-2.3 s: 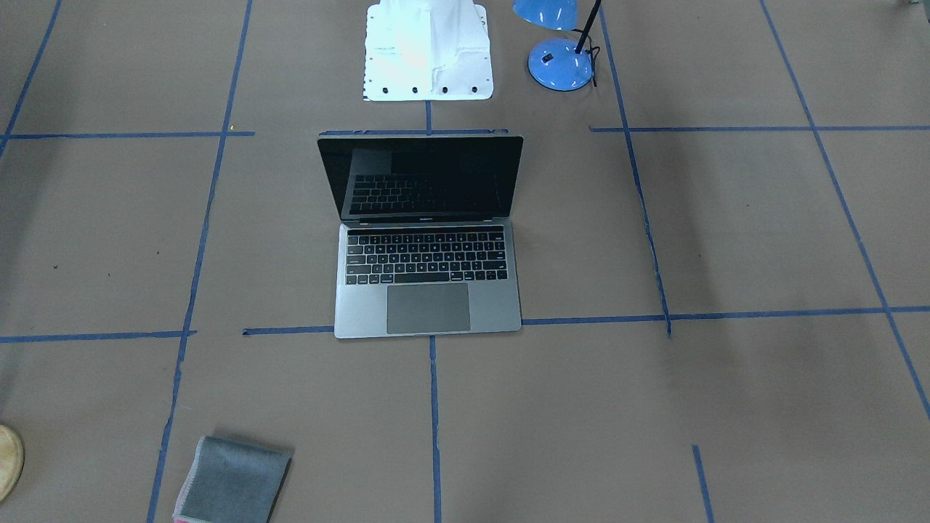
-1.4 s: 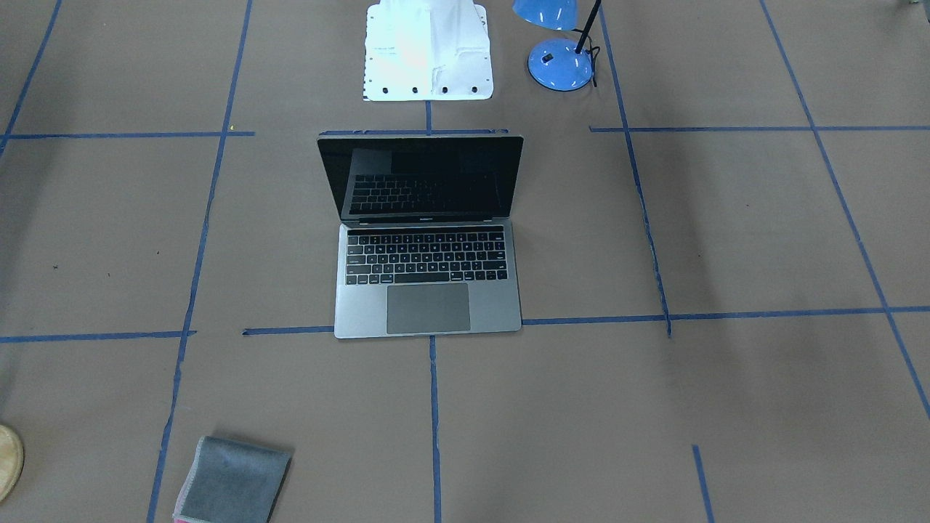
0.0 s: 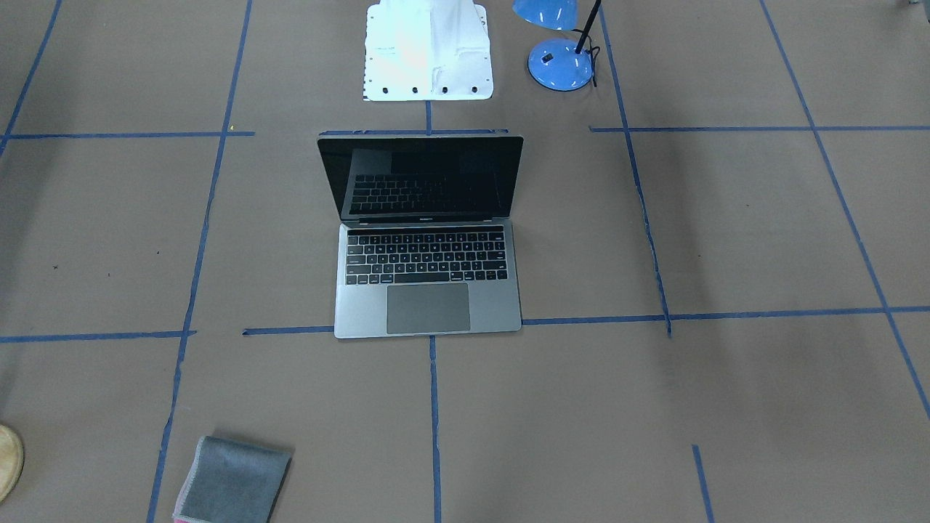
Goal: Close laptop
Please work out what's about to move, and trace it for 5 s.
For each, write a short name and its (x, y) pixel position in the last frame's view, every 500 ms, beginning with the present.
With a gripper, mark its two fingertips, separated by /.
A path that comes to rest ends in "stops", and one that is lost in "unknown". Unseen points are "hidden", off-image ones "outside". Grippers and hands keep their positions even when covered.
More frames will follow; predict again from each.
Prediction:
robot's left gripper: outside outside outside/(883, 101) (772, 89)/(713, 83) (627, 68)/(568, 64) (550, 66)/(494, 63) (502, 81)/(477, 79) (478, 87)/(477, 87) (470, 102)/(469, 102) (470, 123)/(469, 123) (465, 140)/(464, 140)
robot's right gripper: outside outside outside outside outside (99, 172)/(47, 180) (243, 133)/(197, 144) (304, 114)/(287, 118) (358, 103)/(358, 103) (370, 119)/(370, 119) (366, 150)/(366, 150)

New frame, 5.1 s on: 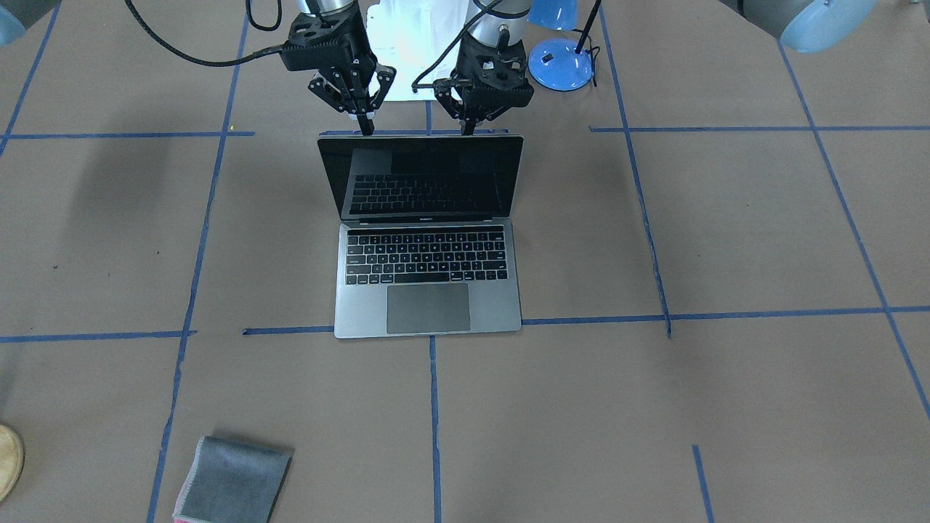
silver laptop: (424, 235) (425, 249) (426, 262) (427, 272) stops
robot's left gripper: (466, 142)/(465, 142) (471, 152)/(470, 152) (471, 197)/(470, 197) (481, 225)/(480, 225) (484, 247)/(484, 247) (485, 283)/(484, 283) (487, 302)/(486, 302) (492, 310)/(490, 310) (557, 295)/(510, 299) (638, 277)/(583, 279) (788, 248)/(729, 246)
robot's right gripper: (367, 160)/(367, 160) (363, 191)/(363, 191) (354, 204)/(354, 204) (361, 241)/(361, 241) (359, 279)/(359, 279) (353, 284)/(353, 284) (340, 289)/(340, 289) (313, 287)/(312, 287) (234, 248)/(184, 252) (153, 229)/(88, 239) outside

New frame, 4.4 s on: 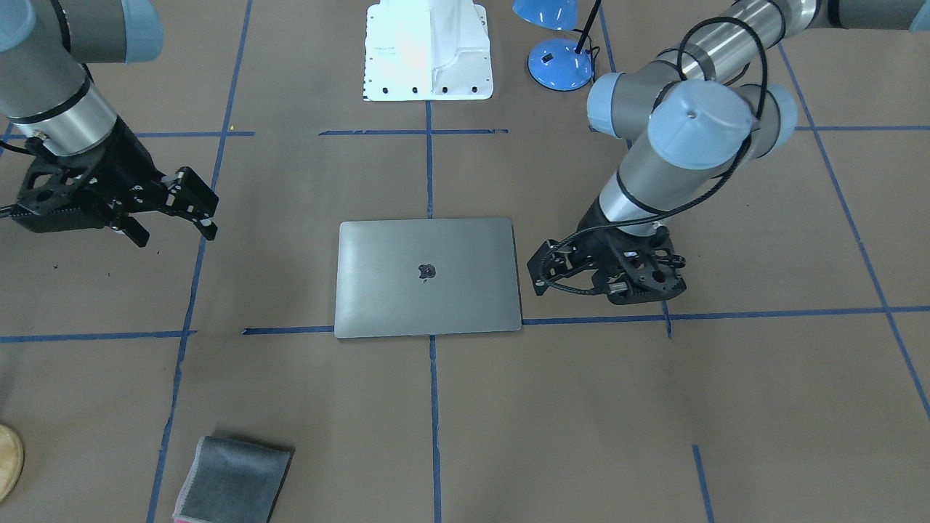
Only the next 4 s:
robot's left gripper: (620, 280)/(566, 283) (755, 253)/(697, 252) outside/(881, 218) outside stops
robot's right gripper: (174, 231)/(109, 240) (21, 219)/outside outside outside outside outside outside stops

